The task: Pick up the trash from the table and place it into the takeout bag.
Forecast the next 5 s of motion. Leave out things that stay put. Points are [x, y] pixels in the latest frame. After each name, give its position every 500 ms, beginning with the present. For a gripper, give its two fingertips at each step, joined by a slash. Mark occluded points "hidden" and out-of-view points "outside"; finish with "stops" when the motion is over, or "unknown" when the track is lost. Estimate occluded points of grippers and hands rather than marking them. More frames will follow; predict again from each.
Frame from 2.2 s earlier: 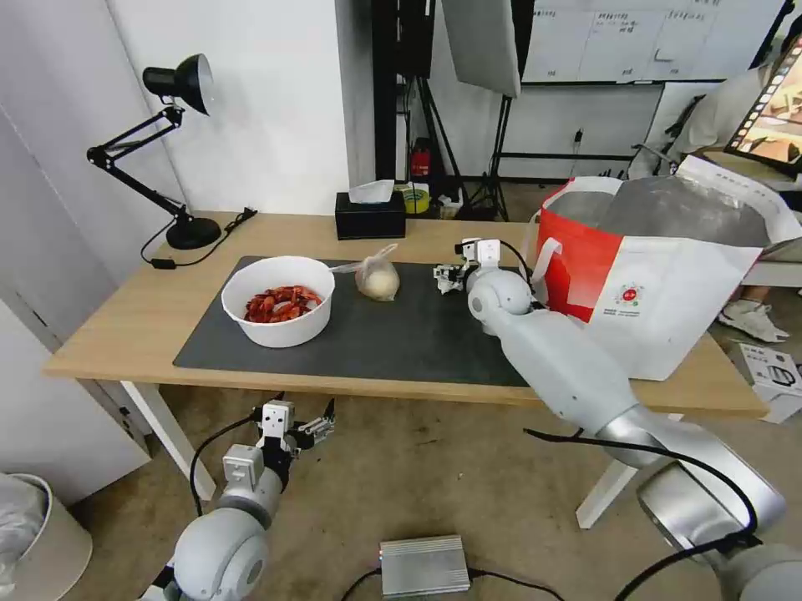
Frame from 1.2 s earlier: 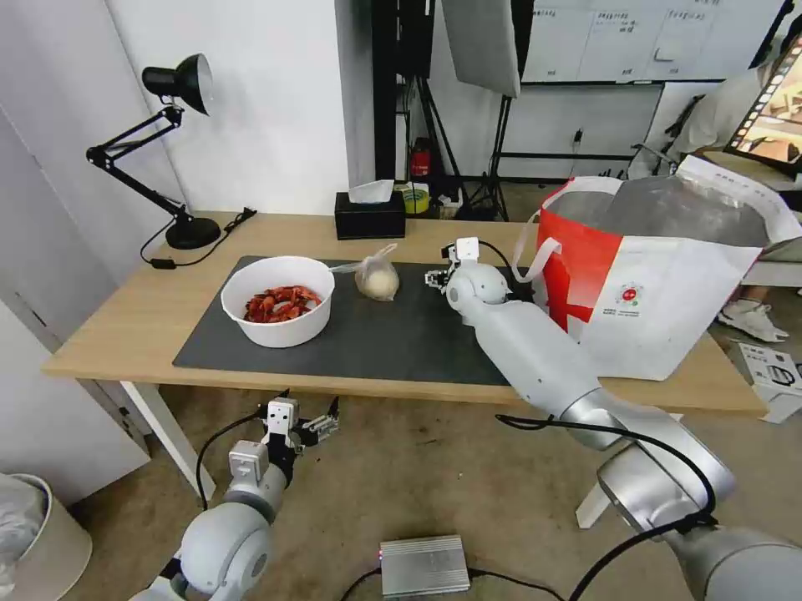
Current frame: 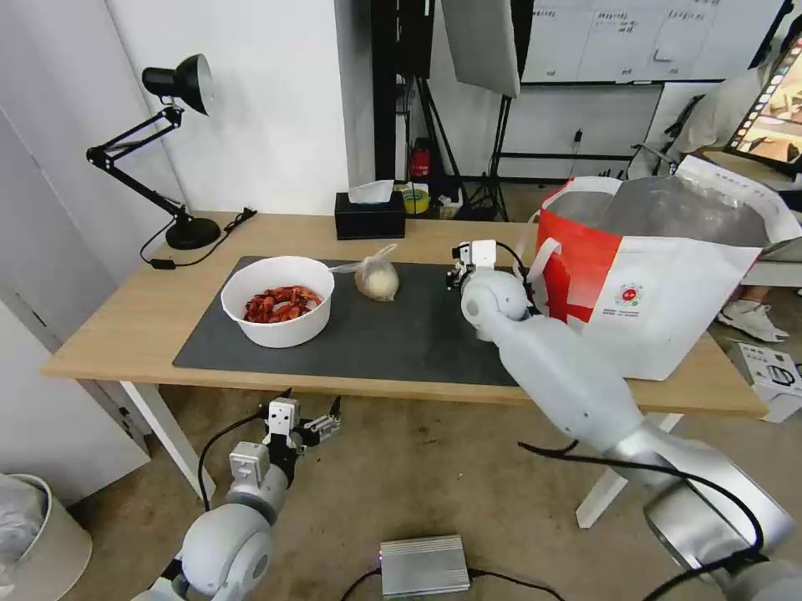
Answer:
crumpled white tissue: hidden [452, 267] [489, 234] [560, 187] [615, 192] [627, 202] hidden hidden hidden hidden hidden
robot's left gripper: [289, 392]/[340, 398] [290, 394]/[342, 401] [296, 396]/[348, 403] [304, 403]/[356, 409] [309, 404]/[361, 411] [308, 403]/[360, 410] [310, 403]/[362, 410] [310, 405]/[361, 412] [305, 401]/[357, 407] [300, 398]/[353, 406] [299, 397]/[352, 404]
robot's right gripper: [457, 272]/[456, 272] [457, 255]/[457, 255] [498, 217]/[498, 217] [578, 170]/[577, 170] [638, 186]/[637, 186] [641, 193]/[621, 192] [653, 198]/[589, 195] [580, 182]/[518, 188] [535, 282]/[481, 295] [544, 349]/[489, 361] [556, 381]/[500, 392]

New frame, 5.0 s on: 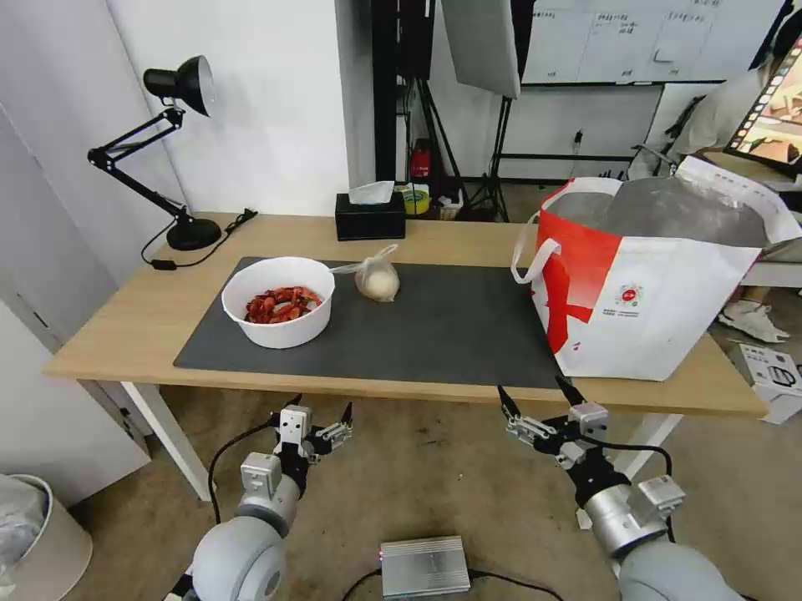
robot's right gripper: [556, 381]/[500, 392] [549, 405]/[494, 414] [543, 401]/[489, 409] [507, 329]/[461, 340] [458, 286]/[416, 295] [428, 269]/[388, 277] [405, 250]/[367, 256] [393, 263]/[355, 270] [397, 275]/[359, 281] [395, 277]/[362, 282] [391, 276]/[380, 278]

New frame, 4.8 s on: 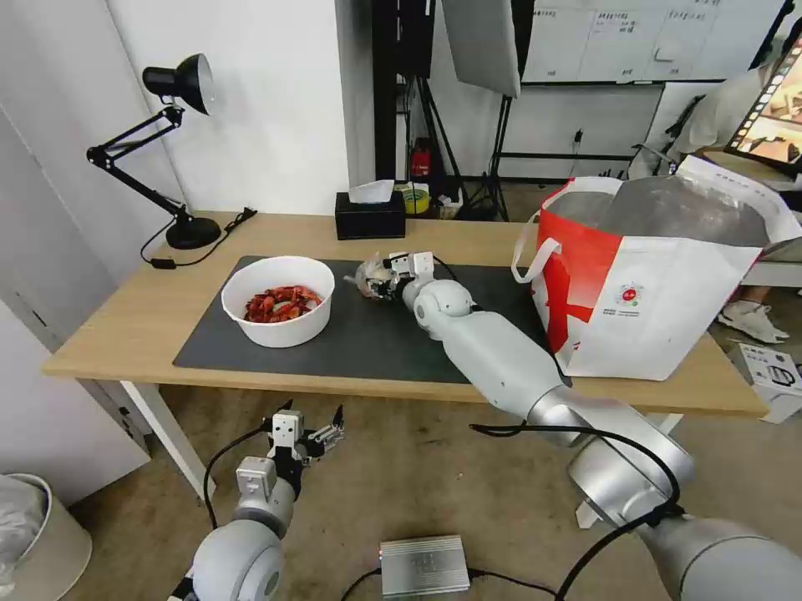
bun in clear plastic bag: [373, 278] [388, 280] [406, 287] [431, 288] [473, 281] [540, 225] [617, 169] [643, 175] [642, 189] hidden hidden
robot's left gripper: [290, 403]/[342, 407] [291, 402]/[343, 406] [292, 402]/[344, 406] [293, 403]/[345, 407] [297, 405]/[350, 410] [303, 412]/[357, 417] [305, 416]/[359, 421] [305, 418]/[359, 423] stops
robot's right gripper: [390, 277]/[370, 280] [391, 277]/[389, 277] [410, 283]/[408, 283] [435, 287]/[433, 288] [484, 278]/[482, 279] [540, 218]/[538, 218] [624, 162]/[621, 163] [649, 171]/[647, 171] [654, 185]/[639, 185] [685, 190]/[628, 187] [701, 188]/[625, 183]

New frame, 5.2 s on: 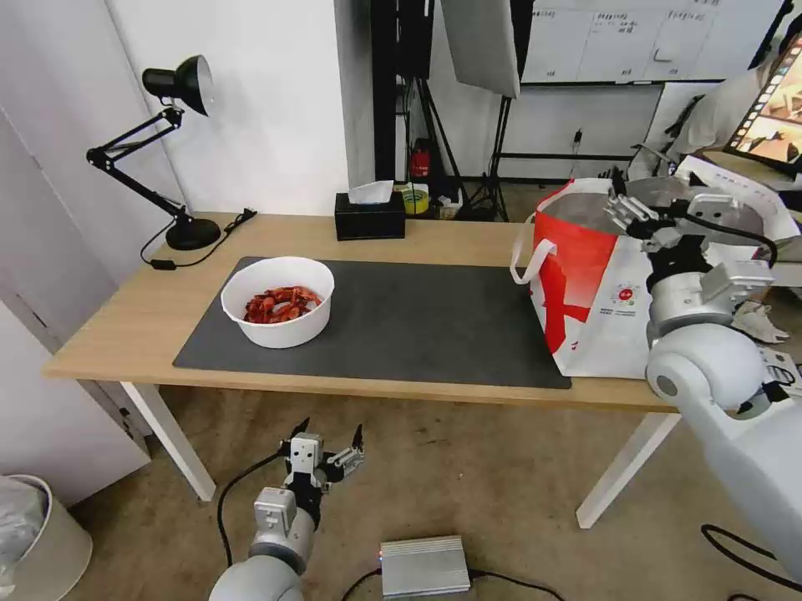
robot's left gripper: [306, 420]/[361, 426] [294, 416]/[350, 420] [286, 407]/[342, 413] [284, 405]/[338, 411] [285, 406]/[339, 412] [246, 356]/[301, 358] [213, 325]/[267, 319] [210, 319]/[260, 306] [207, 314]/[255, 299] [213, 315]/[260, 301] [221, 313]/[254, 302]
robot's right gripper: [673, 167]/[602, 164] [541, 251]/[486, 269] [525, 358]/[473, 375] [540, 405]/[485, 415] [546, 401]/[490, 411] stops

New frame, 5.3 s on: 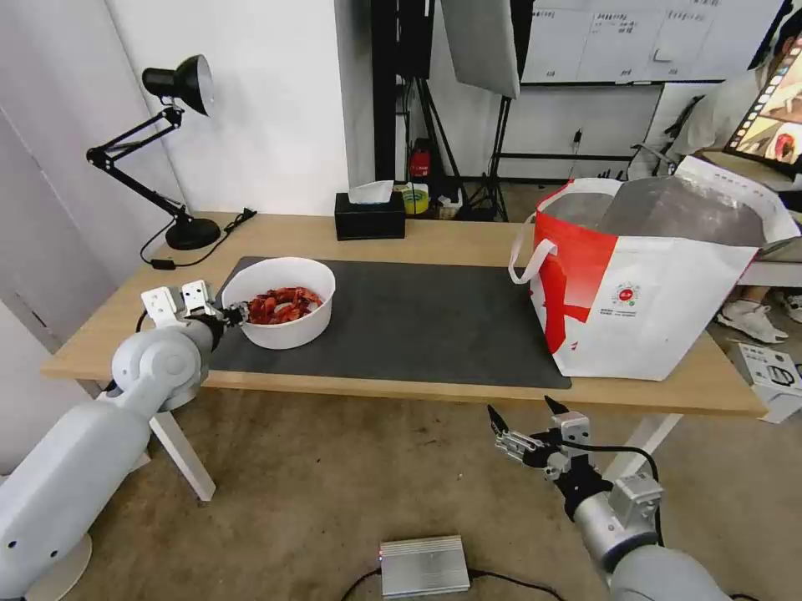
white bowl of crayfish shells: [279, 302] [293, 302] [306, 302] [337, 289] [372, 272] [408, 256] [450, 237] [477, 215] [495, 185] [522, 182] [549, 180]
robot's left gripper: [229, 307]/[245, 302] [235, 306]/[235, 306] [249, 291]/[249, 291] [282, 281]/[282, 281] [318, 270]/[319, 269] [353, 239]/[353, 239] [390, 219]/[390, 219] [416, 195]/[416, 195] [435, 172]/[435, 171] [455, 172]/[455, 172] [476, 162]/[476, 162]

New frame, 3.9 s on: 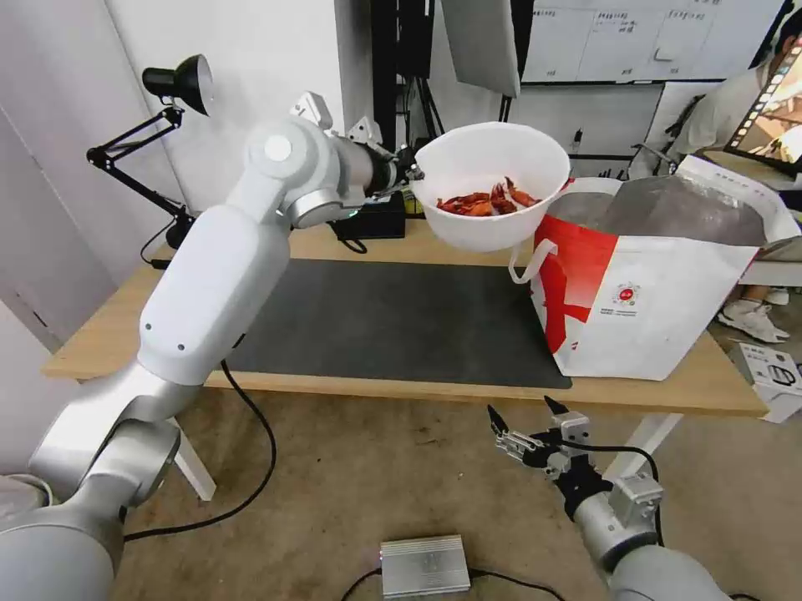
white bowl of crayfish shells: [490, 185] [517, 183] [544, 180] [571, 180] [591, 173] [605, 157] [612, 158] [612, 157] [623, 160] [622, 185] hidden
robot's left gripper: [428, 173]/[428, 173] [452, 172]/[452, 172] [469, 164]/[470, 163] [498, 168]/[498, 168] [516, 161]/[516, 161] [526, 143]/[526, 143] [534, 146]/[534, 146] [530, 149]/[530, 149] [543, 160]/[543, 160] [545, 176]/[547, 174] [532, 180]/[568, 162]

